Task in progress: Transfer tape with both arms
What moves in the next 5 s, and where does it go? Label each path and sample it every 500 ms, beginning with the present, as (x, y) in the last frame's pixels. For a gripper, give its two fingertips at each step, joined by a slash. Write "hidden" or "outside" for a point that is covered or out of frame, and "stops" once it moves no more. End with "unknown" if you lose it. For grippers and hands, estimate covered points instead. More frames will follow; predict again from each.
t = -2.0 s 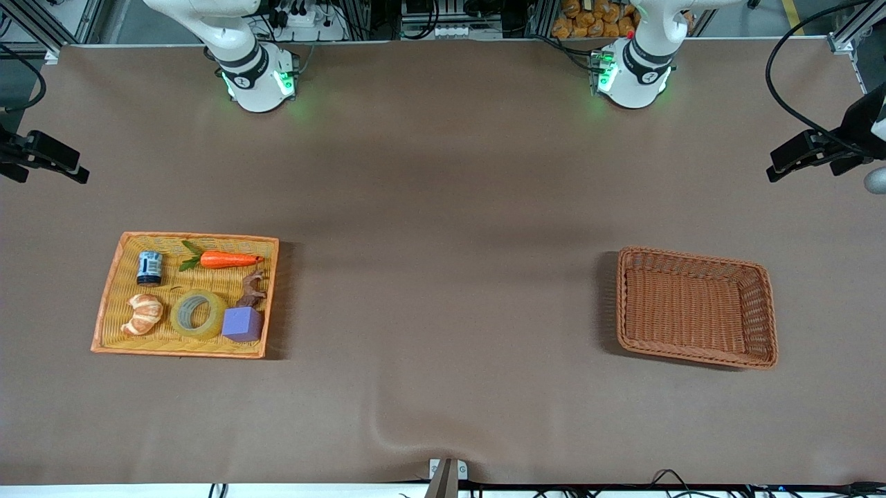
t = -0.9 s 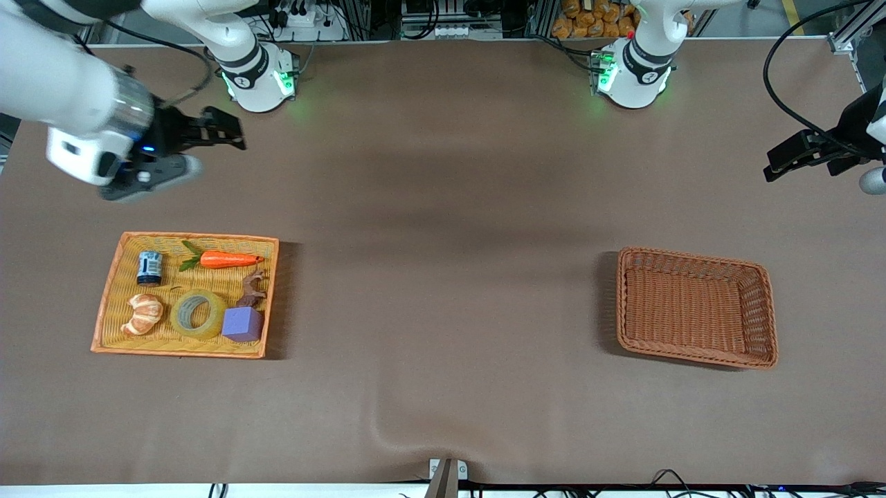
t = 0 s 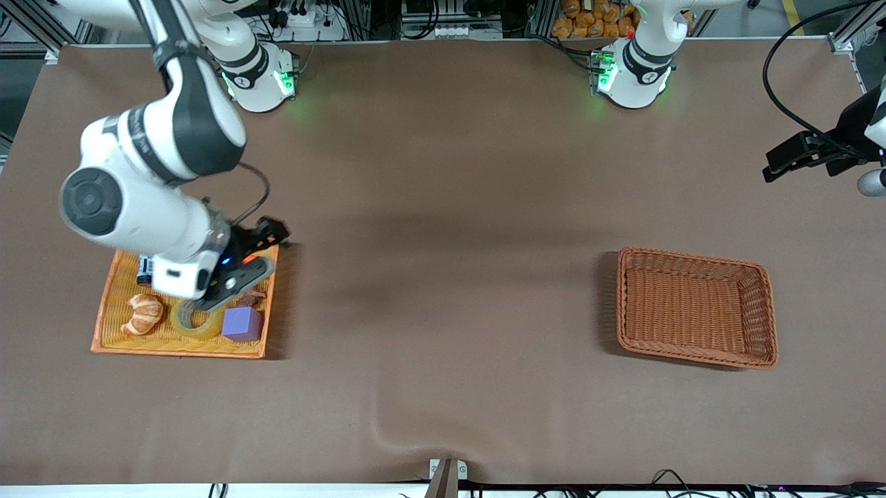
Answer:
yellow tape roll: (198, 314) (198, 314) (198, 314) (198, 314) (199, 312) (202, 303) (204, 301) (269, 279) (341, 254) (399, 245) (443, 249)
robot's right gripper: (246, 269)/(285, 243) (160, 333)/(195, 304) (172, 344)/(201, 315) (155, 334)/(183, 307) (170, 325)/(188, 306) (178, 319)/(184, 312) (155, 318)/(161, 311) (195, 308)/(201, 298) (322, 279)/(326, 269) (380, 268)/(385, 259) (435, 255)/(441, 248)

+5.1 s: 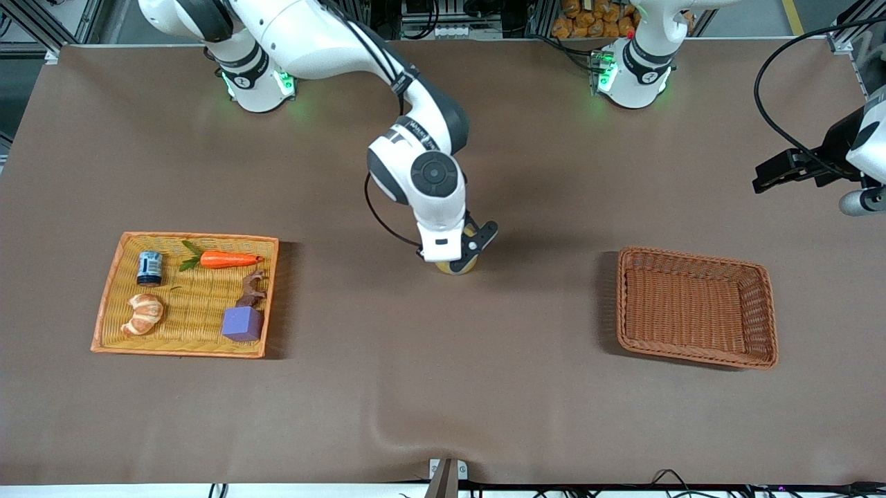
yellow tape roll: (453, 250) (453, 250) (453, 250) (453, 250) (453, 250) (453, 250) (456, 256) (510, 274) (591, 293) (633, 296) (674, 299)
robot's left gripper: (758, 188)/(814, 182) (751, 193)/(807, 187) (657, 214)/(709, 216) (544, 238)/(589, 241) (469, 247)/(508, 247) (453, 252)/(489, 249) (466, 253)/(479, 251) (507, 271)/(516, 267) (625, 291)/(633, 286) (698, 298)/(707, 296) (690, 304)/(711, 301)
robot's right gripper: (439, 251)/(450, 240) (395, 260)/(427, 234) (283, 258)/(322, 230) (255, 232)/(294, 204) (201, 245)/(243, 221) (173, 230)/(221, 212) (136, 201)/(187, 189) (121, 184)/(175, 180) (66, 178)/(119, 179) (32, 169)/(87, 172) (32, 162)/(87, 164)

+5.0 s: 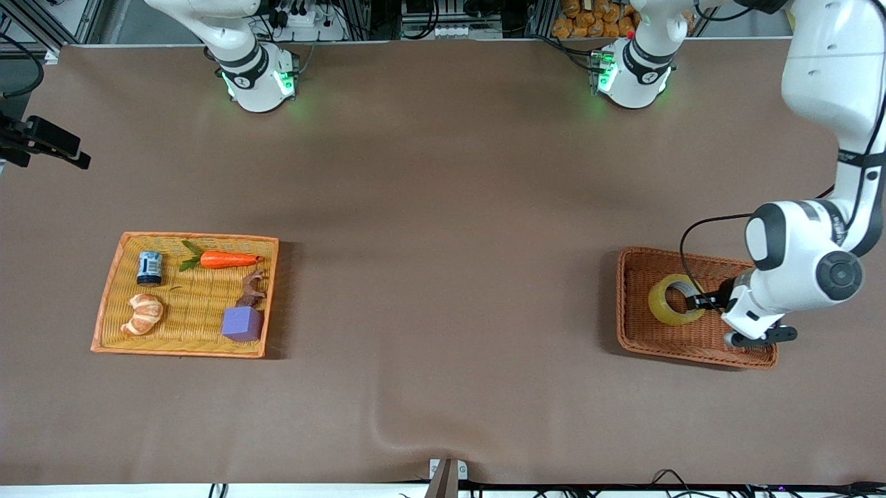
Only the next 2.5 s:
robot's left gripper: (691, 306)/(714, 303) (723, 290)/(769, 285) (751, 236)/(805, 232) (744, 212)/(800, 209) (740, 211)/(797, 208) (748, 207)/(805, 203)

